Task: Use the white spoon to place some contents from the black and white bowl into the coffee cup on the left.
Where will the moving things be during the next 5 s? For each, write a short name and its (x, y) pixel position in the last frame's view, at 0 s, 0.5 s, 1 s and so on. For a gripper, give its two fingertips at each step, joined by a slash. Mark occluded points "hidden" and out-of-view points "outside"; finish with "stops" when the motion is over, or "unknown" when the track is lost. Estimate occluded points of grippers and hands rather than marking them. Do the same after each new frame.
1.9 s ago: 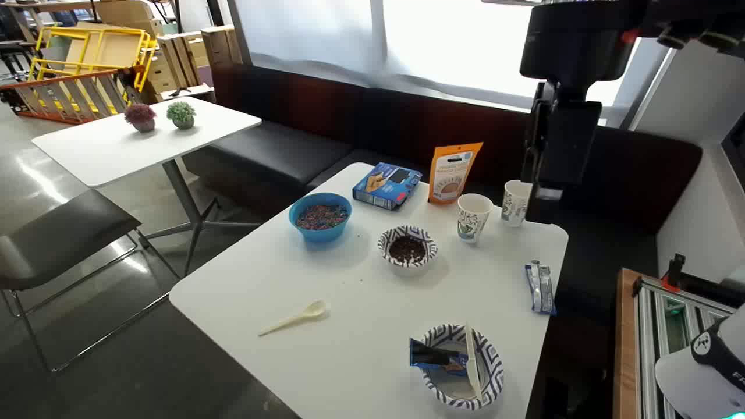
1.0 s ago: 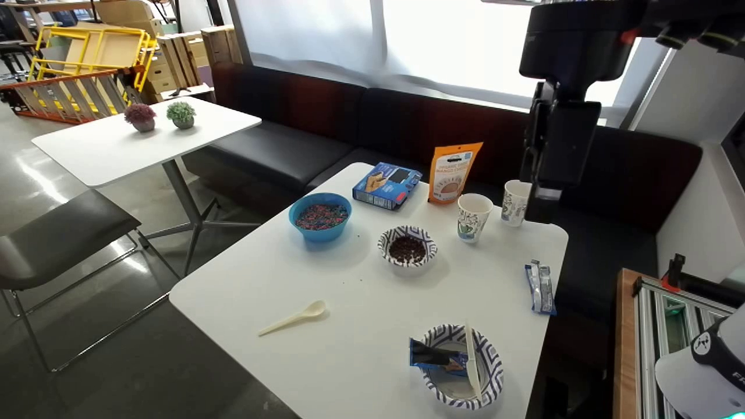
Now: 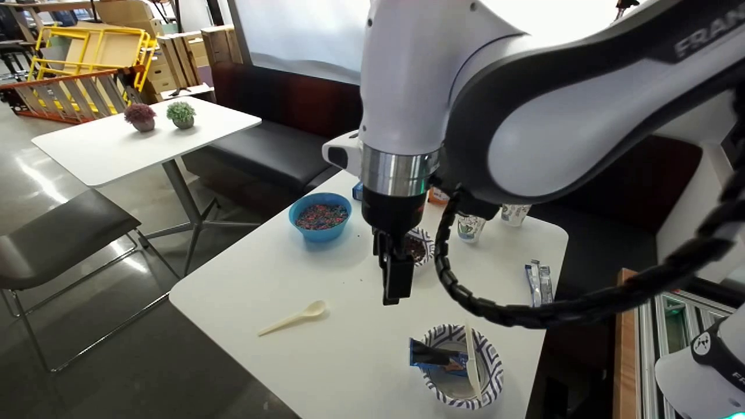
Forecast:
gripper: (380, 254)/(391, 299) (345, 253)/(358, 291) (322, 268)/(337, 307) (311, 257)/(325, 295) (309, 267)/(323, 305) (308, 267)/(322, 305) (306, 277)/(320, 315) (293, 287)/(308, 322) (288, 296)/(299, 320) (291, 310)/(293, 315) (312, 298)/(314, 303)

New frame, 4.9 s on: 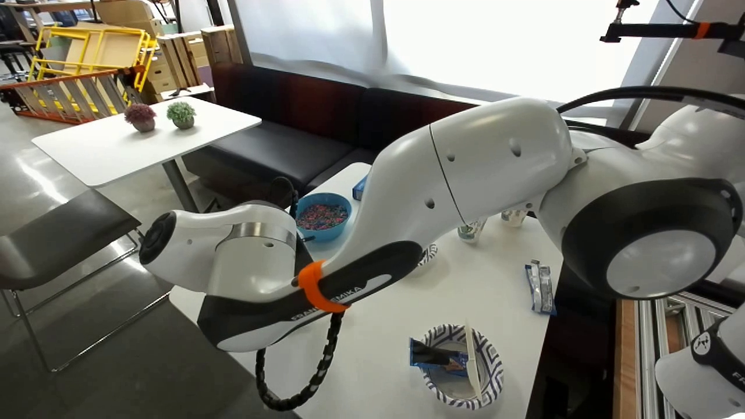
white plastic spoon: hidden hidden (329, 268) (336, 263) (342, 259) (348, 254) (354, 245) (360, 235) (366, 228) (375, 225) (380, 224)
gripper: (307, 302)/(310, 307) (335, 267)/(336, 272) (328, 261)/(329, 266) (321, 255)/(322, 260) (347, 252)/(349, 256) (347, 252)/(348, 256) (347, 243)/(348, 248) (354, 227)/(354, 231) (371, 222)/(370, 226) (378, 221)/(376, 225) (381, 220)/(379, 224)

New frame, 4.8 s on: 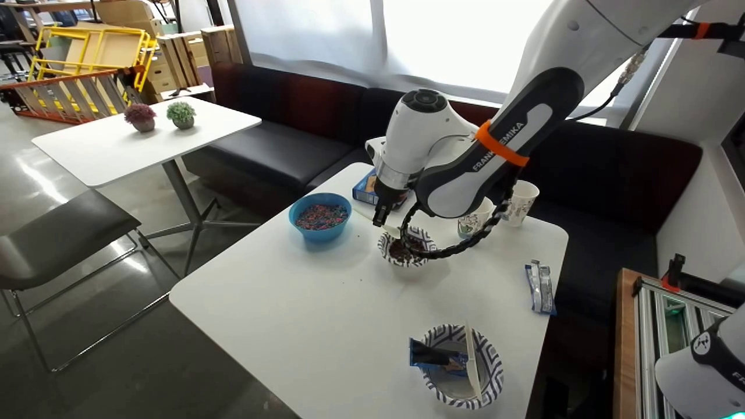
gripper: (378, 220)/(377, 224) (382, 219)/(380, 223) (381, 229)/(379, 232) (385, 228)/(382, 231) (391, 232)/(388, 235) (390, 228)/(387, 231) (389, 213)/(387, 216) (384, 221)/(381, 224) (383, 222)/(380, 225) (382, 224)/(379, 227) (384, 229)/(381, 232)

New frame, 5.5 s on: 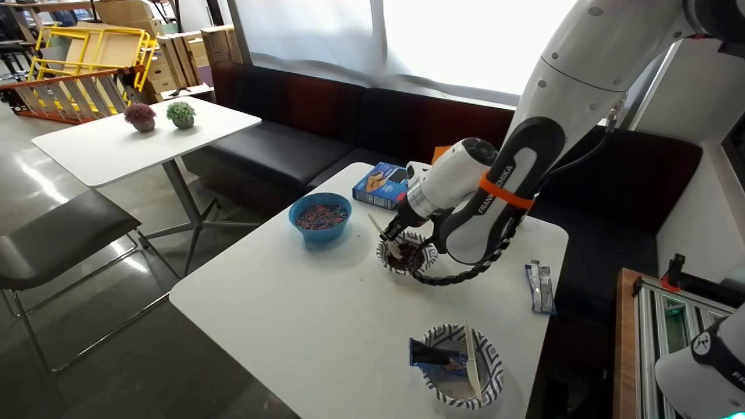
white plastic spoon: (387, 237) (391, 245) (396, 250) (405, 256) (417, 257) (429, 257) (438, 257) (440, 256) (443, 250) (447, 232) (456, 209)
black and white bowl with dark contents: (406, 257) (414, 263) (420, 268) (429, 273) (438, 273) (446, 273) (453, 271) stops
gripper: (385, 235)/(382, 239) (389, 242)/(387, 246) (395, 247)/(393, 250) (403, 253)/(402, 257) (413, 256)/(411, 259) (426, 255)/(425, 259) (440, 251)/(439, 255) (441, 249)/(442, 253) (439, 245)/(439, 249) (443, 227)/(444, 232) (452, 202)/(453, 207)

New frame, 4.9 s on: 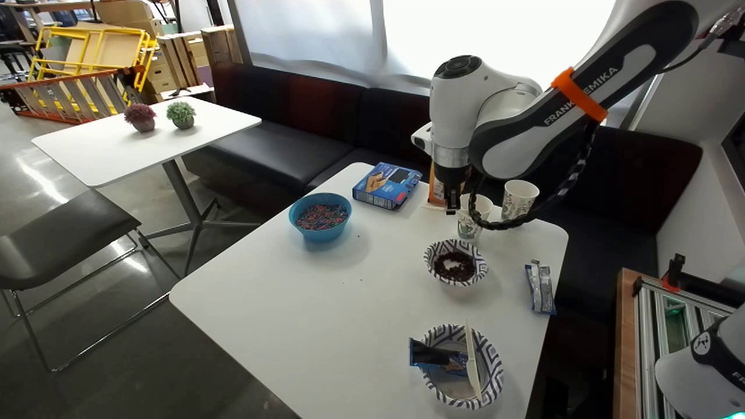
white plastic spoon: (455, 211) (457, 203) (459, 198) (456, 192) (453, 193) (453, 189) (455, 184) (457, 178) (459, 173) stops
gripper: (450, 208)/(450, 212) (454, 198)/(454, 202) (453, 195)/(454, 199) (455, 191)/(456, 195) (452, 193)/(452, 196) (450, 190)/(451, 193) (456, 192)/(458, 194) (462, 189)/(464, 191) (457, 177)/(459, 179) (457, 172)/(459, 174) (464, 173)/(466, 174)

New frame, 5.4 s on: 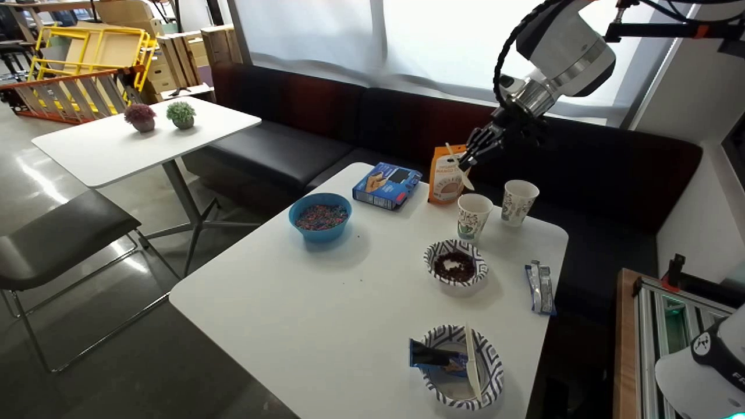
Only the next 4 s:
white plastic spoon: (461, 168) (441, 188) (421, 209) (399, 229) (379, 254) (385, 278) (390, 293) stops
gripper: (459, 169)/(462, 171) (425, 173)/(427, 177) (391, 223)/(395, 228) (392, 232)/(396, 235) (371, 254)/(375, 257) (378, 279)/(384, 282) (388, 293)/(394, 296) (396, 239)/(417, 256) (433, 183)/(457, 206)

